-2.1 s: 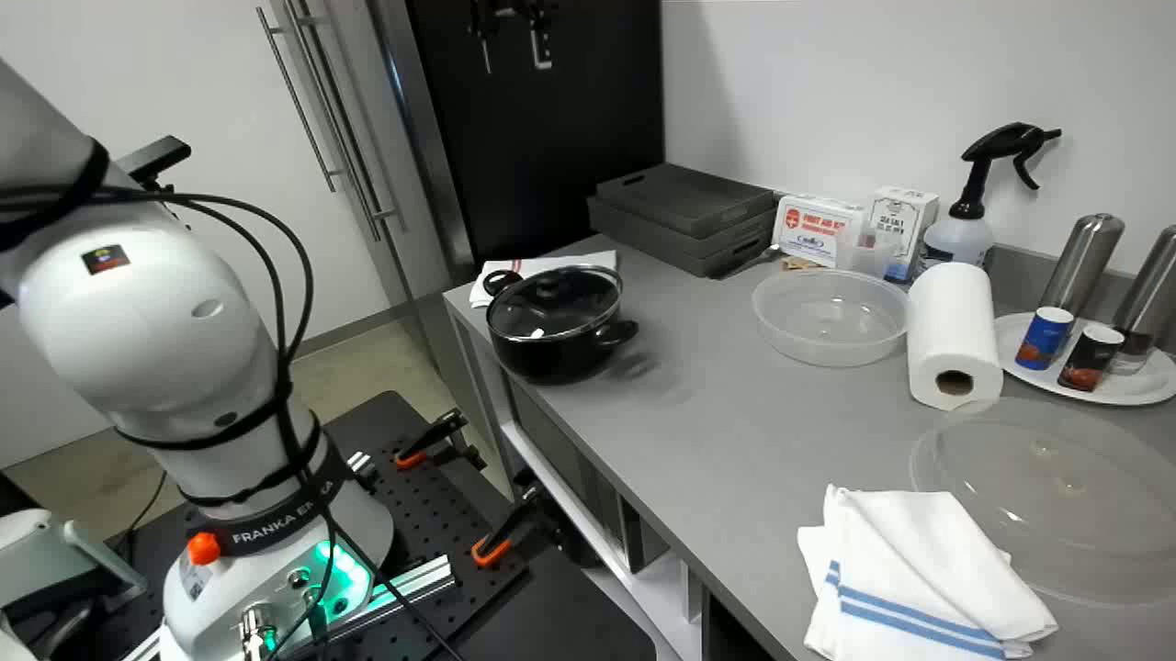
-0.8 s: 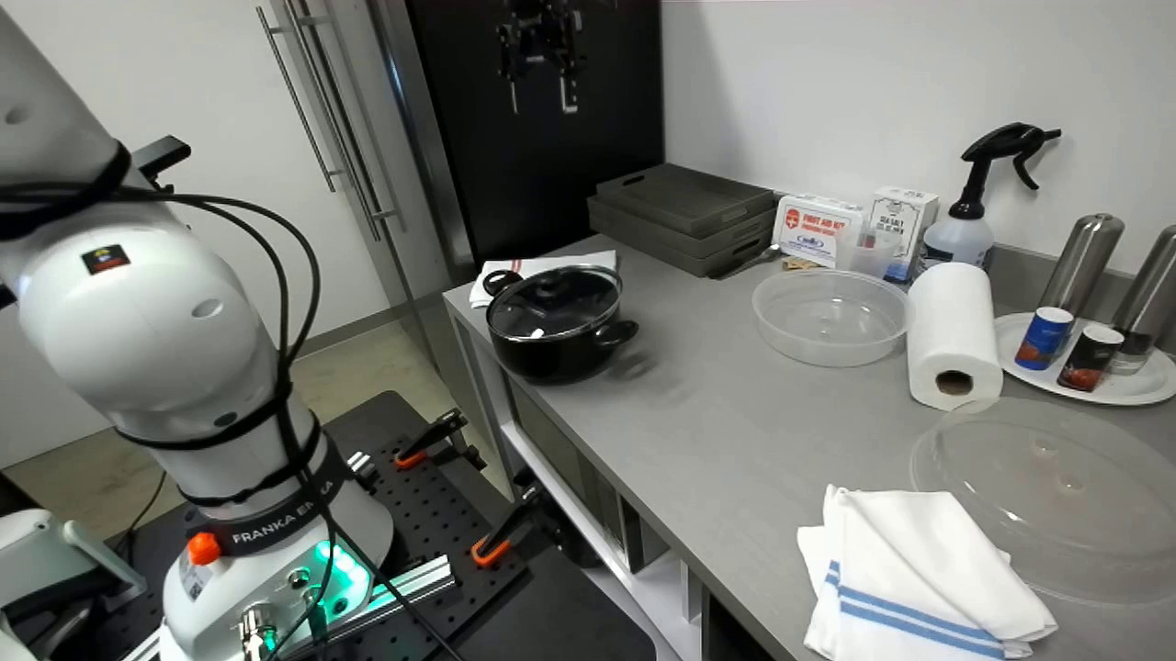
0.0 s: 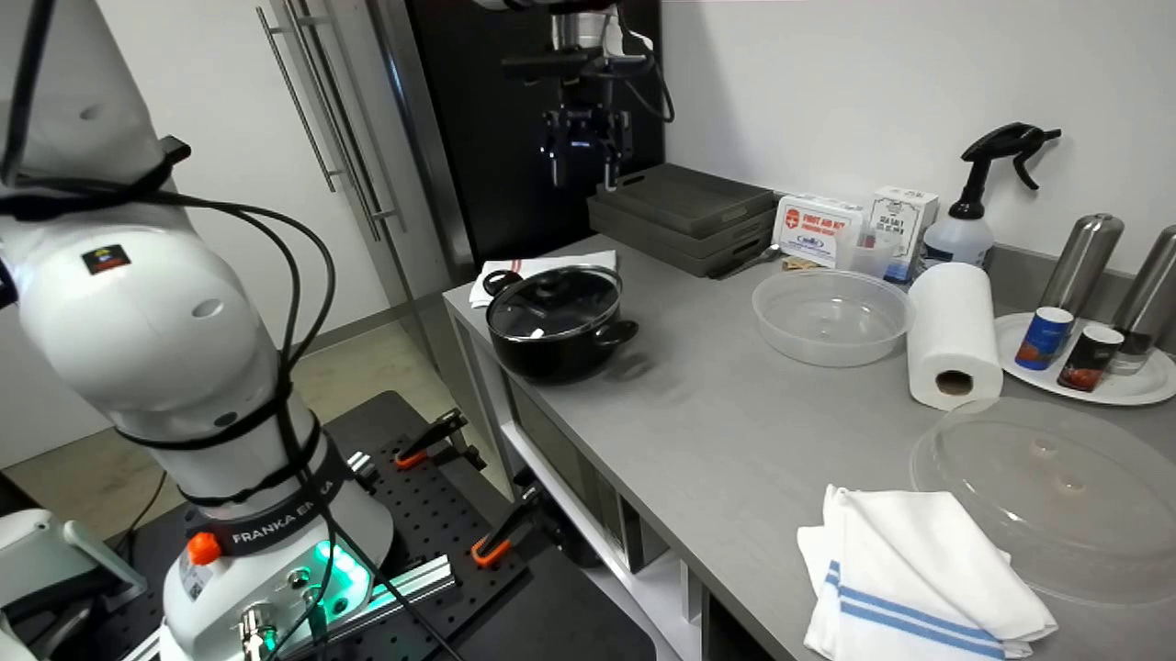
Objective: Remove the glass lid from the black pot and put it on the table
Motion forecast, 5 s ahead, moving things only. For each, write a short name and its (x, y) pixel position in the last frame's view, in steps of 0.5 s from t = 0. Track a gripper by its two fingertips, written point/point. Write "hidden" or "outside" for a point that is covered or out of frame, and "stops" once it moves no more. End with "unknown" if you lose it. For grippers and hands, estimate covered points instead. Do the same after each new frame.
gripper: (612, 190)/(565, 186) (617, 226)/(570, 224) (612, 245)/(565, 247) (600, 252)/(554, 254) (589, 268)/(543, 270) (580, 285)/(534, 286) (578, 286)/(532, 288) (575, 286)/(533, 288) (568, 282)/(543, 283) (568, 281)/(543, 283) (570, 272)/(546, 274)

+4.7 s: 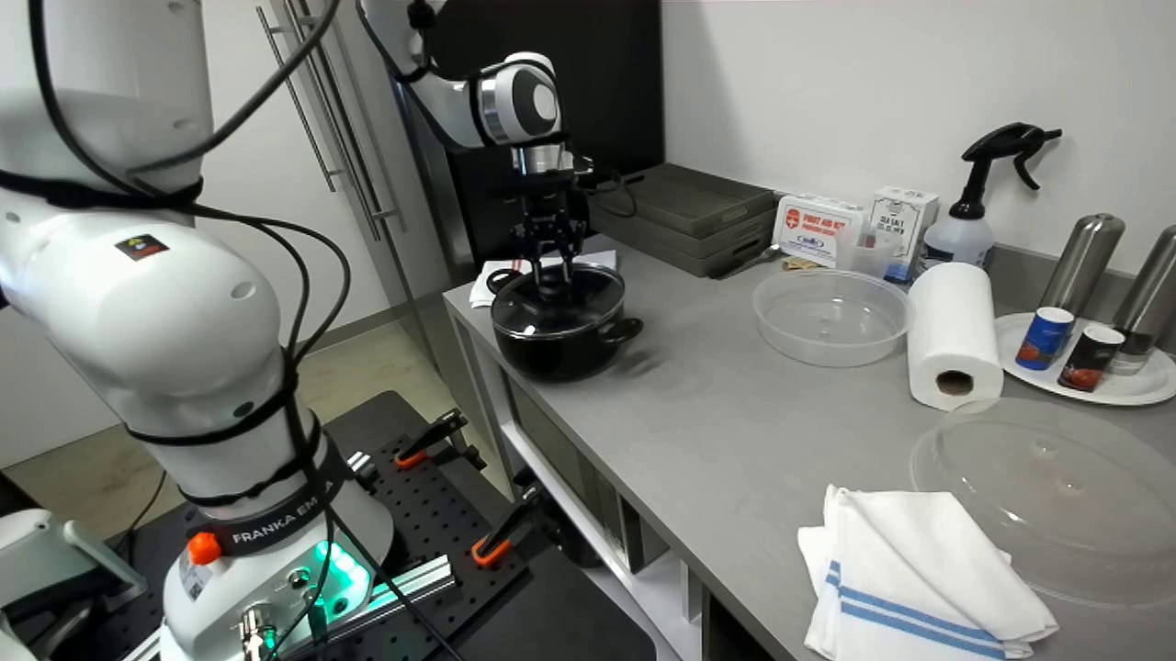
glass lid with black knob: (557, 301) (562, 274) (594, 239) (658, 210) (707, 219) (738, 245) (768, 272) (795, 299) (820, 327) (831, 362) (834, 406)
gripper: (568, 280)/(544, 282) (573, 258)/(548, 260) (601, 220)/(577, 222) (666, 190)/(641, 190) (717, 201)/(693, 195) (757, 223)/(734, 212) (778, 262)/(758, 244) (791, 297)/(776, 273) (819, 321)/(808, 292) (828, 355)/(821, 321) (828, 403)/(826, 368)

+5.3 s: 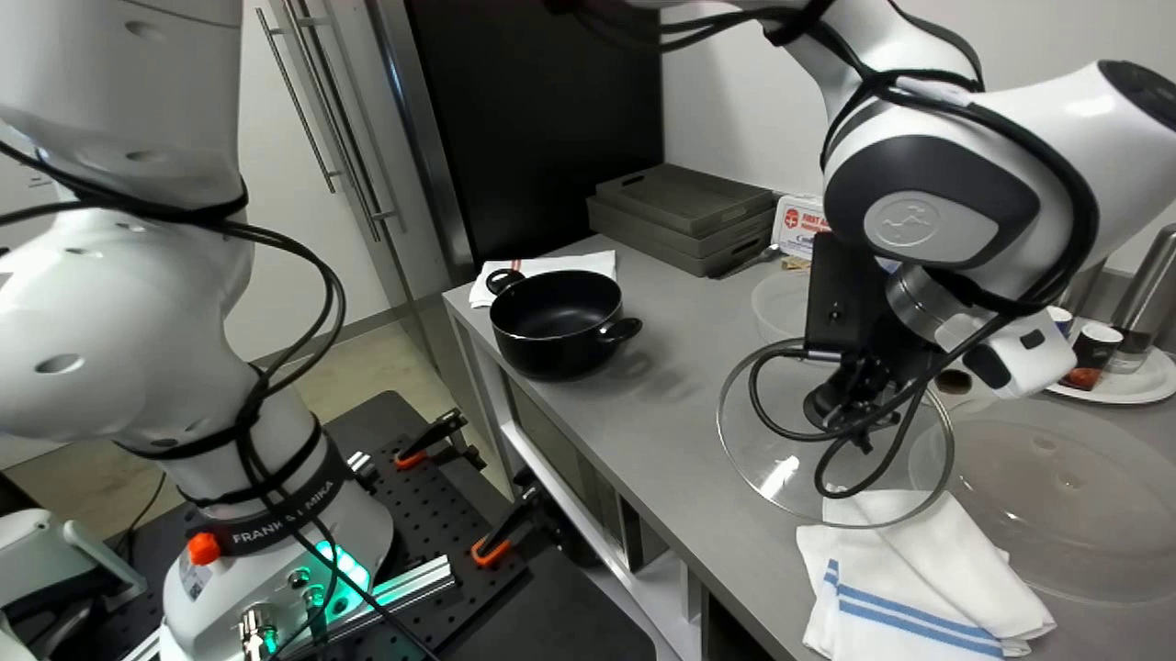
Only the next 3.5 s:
glass lid with black knob: (834, 433) (834, 456) (804, 448) (782, 452) (772, 456) (769, 462) (770, 471) (770, 474)
gripper: (831, 428)/(832, 394) (830, 454)/(834, 419) (804, 439)/(805, 408) (781, 442)/(783, 416) (772, 444)/(774, 418) (766, 446)/(768, 421) (767, 445)/(769, 406) (770, 443)/(772, 399)

